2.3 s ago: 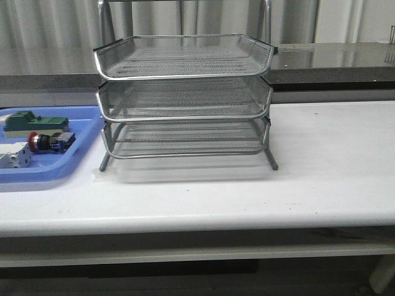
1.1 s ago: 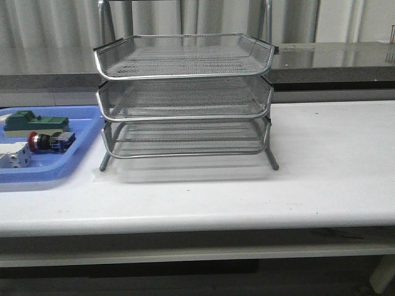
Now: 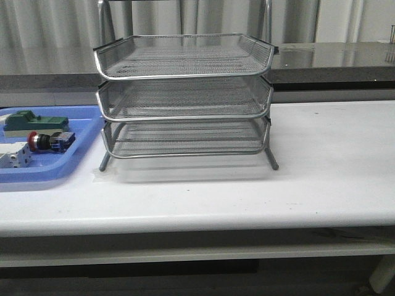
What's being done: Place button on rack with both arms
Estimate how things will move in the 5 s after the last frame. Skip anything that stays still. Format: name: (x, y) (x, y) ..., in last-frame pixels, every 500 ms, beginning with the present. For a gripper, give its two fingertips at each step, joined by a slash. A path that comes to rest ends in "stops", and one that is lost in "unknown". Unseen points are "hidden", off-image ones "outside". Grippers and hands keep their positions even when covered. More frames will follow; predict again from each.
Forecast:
silver mesh tray: (185, 98) (185, 98) (185, 98) (185, 98) (184, 99) (184, 105) (184, 111) (183, 117) (181, 123) (180, 128) (180, 128)
robot's right gripper: outside (359, 68)/(392, 93) (291, 79)/(312, 103) (259, 96)/(275, 118) (240, 100)/(255, 120) (246, 109)/(252, 117) (247, 127)/(252, 135) (267, 149)/(273, 157) (270, 151)/(282, 168) (261, 145)/(283, 174) (303, 131)/(332, 159)

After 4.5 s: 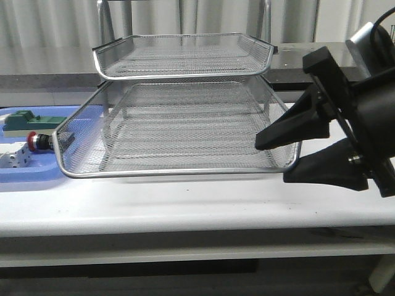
robot's right gripper: (261, 145)/(283, 174) (303, 131)/(332, 159) outside outside outside outside stops

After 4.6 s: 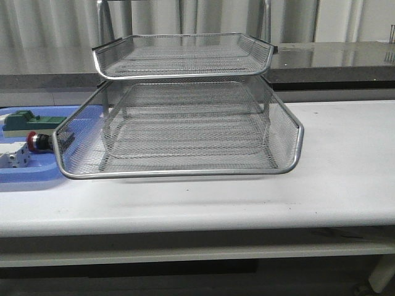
red push button switch: (51, 142) (51, 142) (51, 142) (51, 142) (51, 142) (50, 142) (49, 141) (48, 140) (45, 115) (40, 67) (59, 46)
robot's left gripper: outside outside outside/(8, 67) (16, 83)/(26, 103) (27, 103)/(35, 123) (32, 119)/(38, 140) (35, 124)/(42, 145) (37, 131)/(40, 142) (29, 114)/(33, 123) (22, 59)/(30, 66) outside

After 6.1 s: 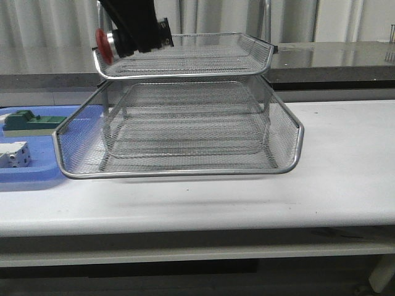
red push button switch: (134, 41) (157, 90) (171, 119) (177, 133) (180, 139) stops
robot's left gripper: (119, 19)/(127, 24) (151, 80)/(158, 86) (159, 88)/(170, 98) (159, 86)/(172, 98) (156, 9)/(176, 14) outside outside outside outside outside outside

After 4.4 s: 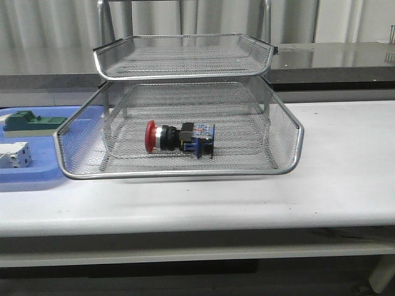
red push button switch: (180, 139) (180, 139) (180, 139) (180, 139) (180, 139) (180, 138) (181, 136) (184, 128) (185, 114) (186, 103) (185, 99)
silver mesh tray: (180, 128) (180, 128) (180, 128) (180, 128) (180, 128) (180, 128) (181, 126) (185, 121) (185, 110) (185, 101) (185, 98)
robot's right gripper: outside outside outside (375, 117)/(375, 117) (256, 200)/(256, 200) (197, 228)/(197, 228) (202, 210)/(202, 210) (210, 192)/(210, 192) (243, 160)/(243, 160) (222, 143)/(222, 143) (213, 129)/(213, 129)

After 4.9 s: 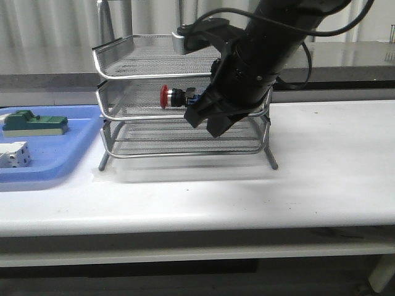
robot's right gripper: (212, 130)/(212, 130) (214, 118)/(214, 118) (263, 90)/(263, 90) outside outside outside outside outside outside outside outside

